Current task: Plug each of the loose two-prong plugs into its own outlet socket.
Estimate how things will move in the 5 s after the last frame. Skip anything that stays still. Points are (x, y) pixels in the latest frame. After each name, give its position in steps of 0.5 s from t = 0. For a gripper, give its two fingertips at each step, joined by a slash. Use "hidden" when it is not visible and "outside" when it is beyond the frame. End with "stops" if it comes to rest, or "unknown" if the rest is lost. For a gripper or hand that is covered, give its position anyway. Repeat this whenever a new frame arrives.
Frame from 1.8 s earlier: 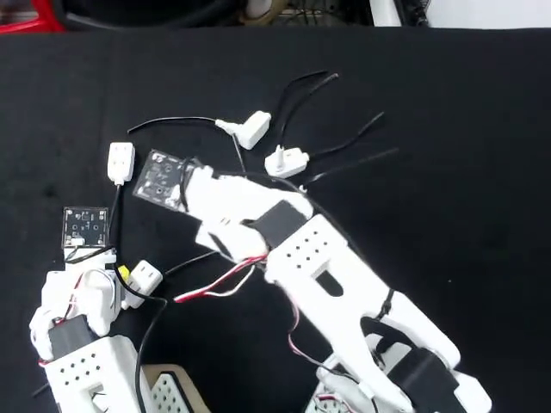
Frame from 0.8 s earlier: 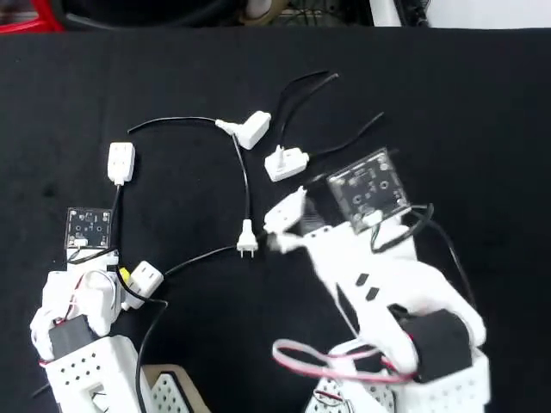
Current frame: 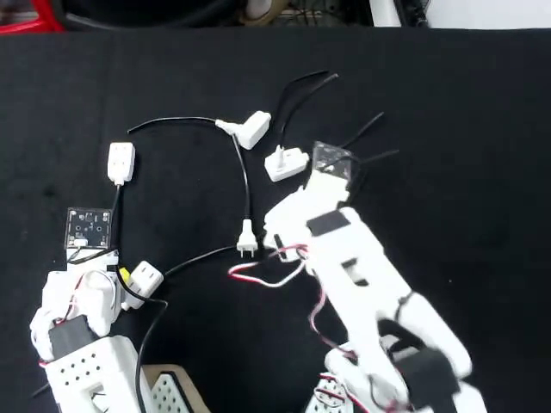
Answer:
right gripper: (275, 241)/(305, 222) (274, 241)/(301, 231) (272, 242)/(300, 232) (269, 243)/(296, 232) (265, 243)/(291, 232) (265, 241)/(291, 232) (265, 237)/(290, 228) (264, 235)/(288, 225) (265, 238)/(288, 228) (269, 243)/(291, 234) (265, 243)/(285, 234)

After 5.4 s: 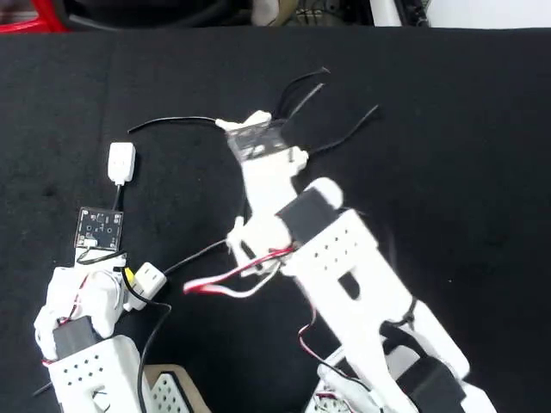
white two-prong plug with black cord: hidden hidden hidden (230, 246) (226, 248) hidden (215, 228) (215, 206) (193, 217) (198, 218) (203, 225)
white two-prong plug with black cord: (238, 234) (239, 237) (241, 240) (243, 244) (243, 250) (243, 250) (243, 250) hidden (243, 250) stops
white outlet socket with black cord: (146, 285) (146, 285) (146, 285) (146, 285) (146, 285) (146, 285) (146, 285) (146, 285) (158, 292) stops
left gripper: (105, 268)/(129, 269) (105, 268)/(129, 269) (105, 268)/(129, 269) (105, 268)/(129, 269) (105, 268)/(129, 269) (105, 268)/(129, 269) (105, 268)/(129, 269) (105, 268)/(129, 269) (131, 259)/(157, 268) (150, 244)/(180, 256) (154, 236)/(190, 252)
right gripper: (243, 231)/(263, 219) (240, 242)/(259, 230) (238, 253)/(254, 242) (237, 267)/(250, 256) (240, 288)/(254, 278) (240, 284)/(253, 274) (227, 255)/(241, 244) (211, 215)/(224, 205) (180, 222)/(198, 213) (183, 222)/(204, 214) (186, 227)/(208, 221)

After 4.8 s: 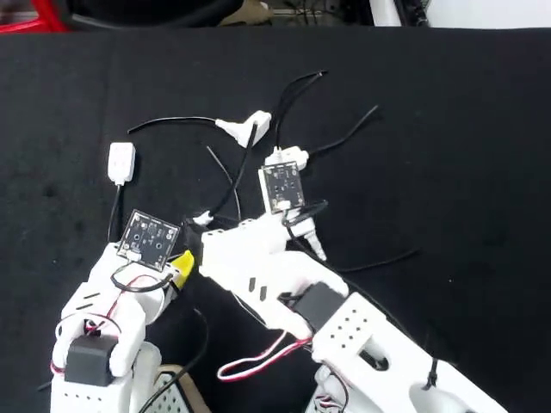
white two-prong plug with black cord: (202, 219) (204, 234) (204, 250) (189, 265) (177, 271) (173, 273) (164, 276) (160, 279) (162, 283) (170, 290) (180, 300)
white outlet socket with black cord: (158, 293) (158, 293) (158, 293) (156, 293) (154, 293) (154, 293) (152, 297) (152, 302) (154, 302) (160, 307) (168, 316)
left gripper: (155, 237)/(190, 251) (154, 236)/(189, 253) (133, 228)/(174, 237) (82, 239)/(121, 243) (56, 250)/(91, 253) (57, 251)/(94, 254) (59, 252)/(96, 256) (60, 252)/(97, 256) (82, 264)/(113, 271) (105, 276)/(129, 287) (118, 283)/(139, 297)
right gripper: (185, 221)/(207, 216) (187, 235)/(210, 229) (188, 250)/(211, 244) (181, 269)/(196, 259) (174, 278)/(184, 265) (170, 279)/(180, 267) (161, 283)/(171, 269) (157, 286)/(167, 273) (212, 262)/(226, 245) (269, 240)/(289, 223) (305, 232)/(329, 219)

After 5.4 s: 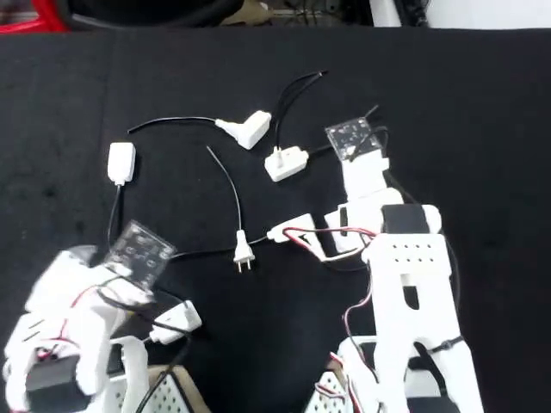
white two-prong plug with black cord: (189, 308) (184, 315) (179, 322) hidden hidden hidden hidden hidden (155, 290) stops
white outlet socket with black cord: (175, 324) (169, 327) (164, 331) (162, 334) (162, 335) hidden hidden hidden (148, 305) stops
left gripper: (129, 288)/(148, 305) (84, 254)/(110, 265) (39, 220)/(71, 225) (22, 206)/(57, 210) (20, 205)/(58, 209) (19, 205)/(58, 209) (19, 205)/(58, 209) (19, 205)/(58, 209) (19, 205)/(58, 209) (15, 200)/(54, 203) (13, 189)/(52, 188)
right gripper: (334, 225)/(362, 215) (267, 271)/(286, 256) (199, 317)/(209, 297) (173, 342)/(178, 318) (172, 347)/(176, 323) (170, 348)/(174, 324) (168, 347)/(172, 324) (166, 334)/(170, 312) (176, 299)/(183, 277) (220, 256)/(235, 237) (242, 242)/(262, 227)

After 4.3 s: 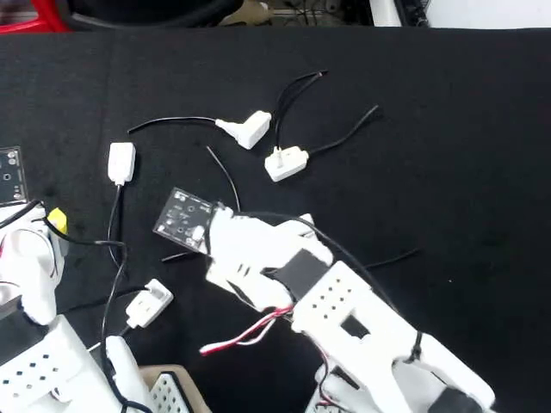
white outlet socket with black cord: (121, 163) (121, 163) (121, 164) (121, 165) (121, 166) hidden hidden hidden (168, 242) stops
left gripper: (19, 205)/(58, 209) (9, 193)/(48, 194) (33, 182)/(70, 180) (66, 170)/(100, 167) (98, 159)/(129, 154) (121, 172)/(149, 173) (141, 191)/(166, 199) (156, 227)/(176, 241) (153, 236)/(169, 252) (142, 238)/(156, 255) (136, 240)/(149, 259)
right gripper: (209, 262)/(222, 243) (236, 246)/(255, 230) (244, 242)/(264, 226) (246, 241)/(266, 225) (248, 239)/(268, 224) (255, 234)/(277, 219) (264, 227)/(286, 214) (250, 238)/(271, 223) (237, 251)/(259, 236) (234, 252)/(257, 238) (232, 251)/(254, 239)

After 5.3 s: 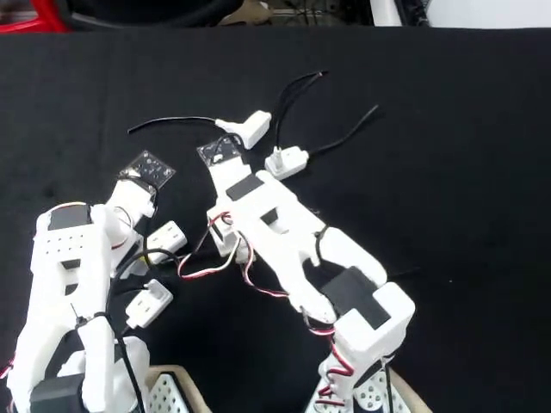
white two-prong plug with black cord: (243, 250) (250, 250) (257, 267) (261, 268) (257, 267) (250, 268) (247, 255) (245, 233) (244, 182) (237, 189) (230, 196)
left gripper: (138, 244)/(152, 262) (139, 256)/(155, 277) (139, 262)/(159, 283) (136, 262)/(157, 281) (134, 261)/(157, 278) (134, 261)/(157, 278) (134, 261)/(157, 278) (135, 260)/(157, 277) (136, 257)/(159, 274) (151, 234)/(177, 253) (166, 210)/(195, 232)
right gripper: (234, 250)/(251, 240) (239, 250)/(255, 240) (247, 268)/(261, 256) (251, 269)/(264, 256) (248, 268)/(261, 255) (241, 270)/(253, 257) (240, 259)/(253, 247) (237, 238)/(252, 228) (231, 182)/(251, 178) (223, 189)/(245, 186) (216, 195)/(238, 193)

